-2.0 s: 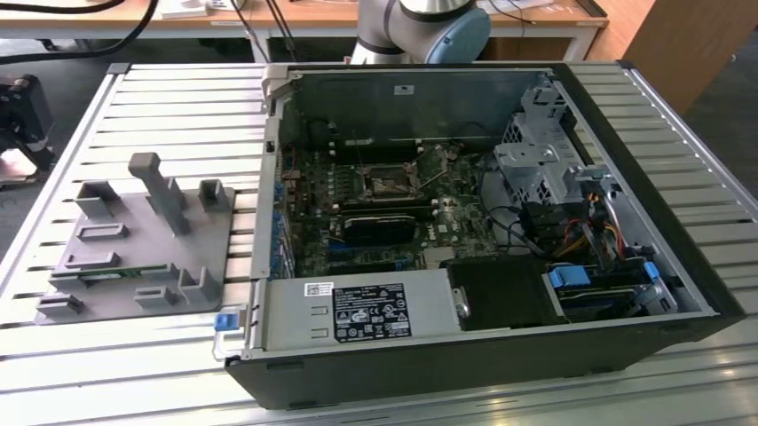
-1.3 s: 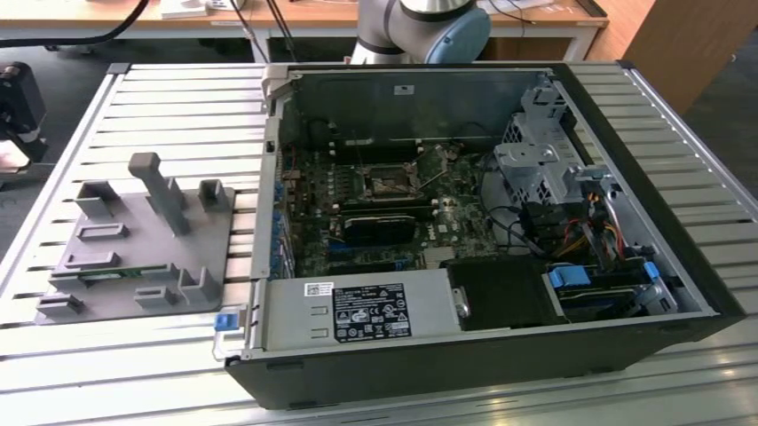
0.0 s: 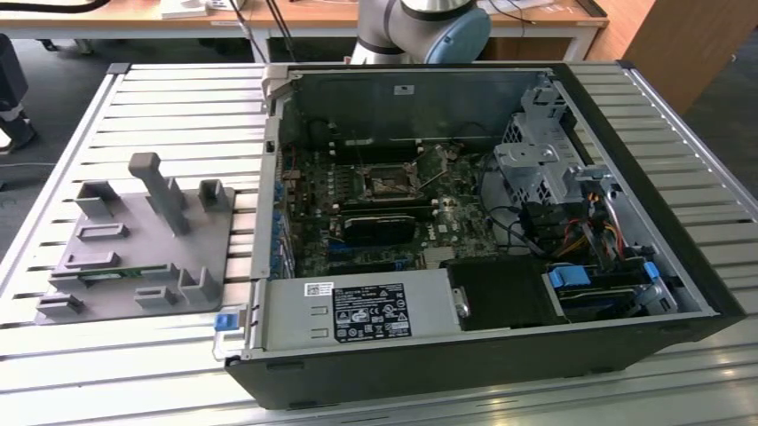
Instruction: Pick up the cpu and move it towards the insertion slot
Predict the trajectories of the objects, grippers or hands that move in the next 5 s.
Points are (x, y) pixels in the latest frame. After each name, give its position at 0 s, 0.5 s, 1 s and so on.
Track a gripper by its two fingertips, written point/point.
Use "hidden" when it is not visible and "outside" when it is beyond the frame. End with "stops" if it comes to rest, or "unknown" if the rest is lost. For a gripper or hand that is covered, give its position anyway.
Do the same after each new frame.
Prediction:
square CPU chip: (0, 141) (0, 138) (0, 137) (0, 135) (9, 134) (22, 133) (35, 133) (45, 133) (62, 133) (78, 132) (95, 131)
gripper: (24, 133)/outside (22, 130)/outside (23, 130)/outside (33, 130)/outside (50, 130)/(1, 132) (64, 130)/(16, 132) (73, 129)/(25, 132) (84, 129)/(37, 132) (101, 129)/(53, 131) (116, 129)/(69, 131) (131, 129)/(85, 131)

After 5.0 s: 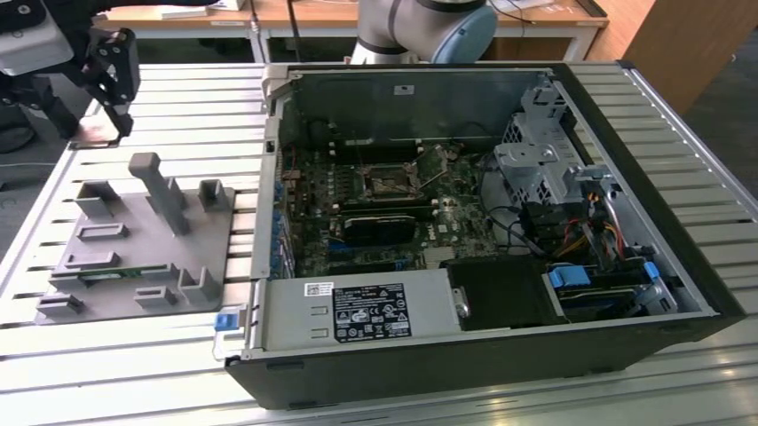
square CPU chip: (95, 131) (103, 131) (111, 131) (119, 130) (127, 130) (135, 130) (143, 129) (155, 127) (172, 126) (184, 125) (195, 124)
gripper: (131, 129)/(85, 131) (143, 129)/(97, 132) (154, 129)/(108, 131) (155, 126)/(109, 128) (158, 124)/(112, 126) (167, 124)/(121, 126) (177, 123)/(131, 125) (188, 123)/(143, 125) (202, 123)/(157, 125) (216, 122)/(171, 124) (226, 122)/(181, 124)

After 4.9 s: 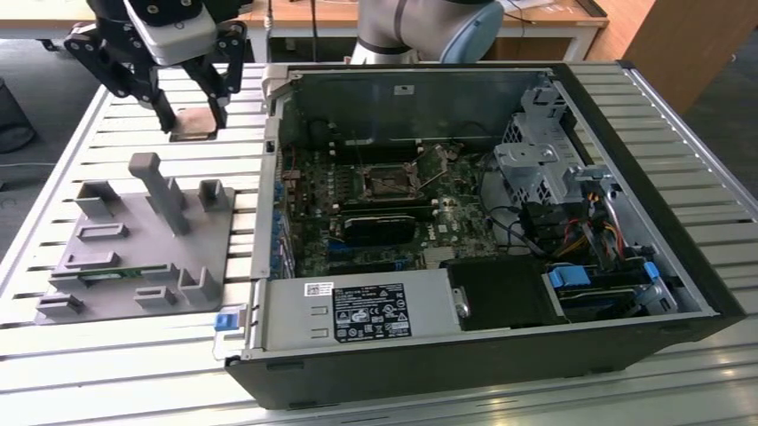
square CPU chip: (193, 124) (201, 121) (209, 119) (217, 116) (227, 114) (239, 113) (253, 112) (268, 112) (284, 112) (299, 111) (314, 111)
gripper: (224, 122)/(179, 124) (232, 120)/(188, 122) (239, 117)/(196, 119) (247, 114)/(204, 116) (256, 112)/(213, 114) (268, 112)/(226, 113) (284, 111)/(242, 113) (301, 111)/(259, 113) (316, 111)/(275, 112) (329, 111)/(288, 112) (340, 110)/(300, 112)

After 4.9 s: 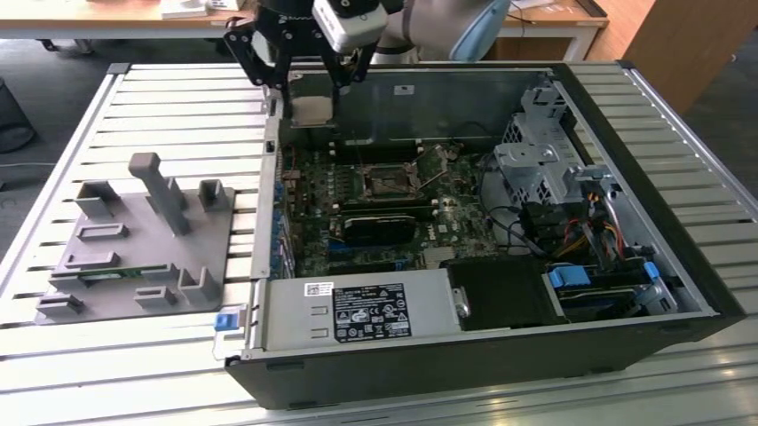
square CPU chip: (311, 111) (323, 110) (333, 110) (342, 109) (347, 105) (353, 101) (358, 98) (363, 94) (366, 91) (370, 89) (375, 87)
gripper: (338, 110)/(297, 112) (349, 110)/(309, 111) (358, 109)/(319, 110) (366, 107)/(327, 108) (371, 103)/(332, 104) (375, 99)/(337, 100) (378, 96)/(341, 97) (383, 93)/(346, 94) (386, 90)/(350, 92) (389, 88)/(353, 89) (394, 87)/(359, 88)

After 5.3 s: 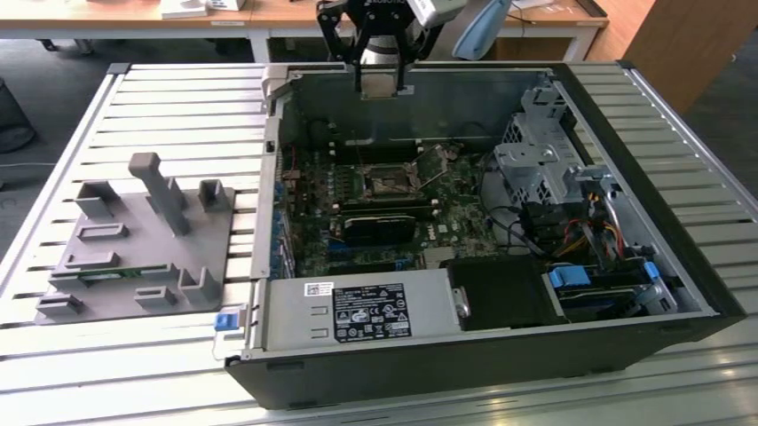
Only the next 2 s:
square CPU chip: (378, 86) (383, 85) (390, 84) (396, 83) (399, 82)
gripper: (397, 86)/(362, 87) (404, 85)/(369, 86) (409, 84)/(375, 85) (415, 83)/(381, 84) (419, 83)/(385, 83)

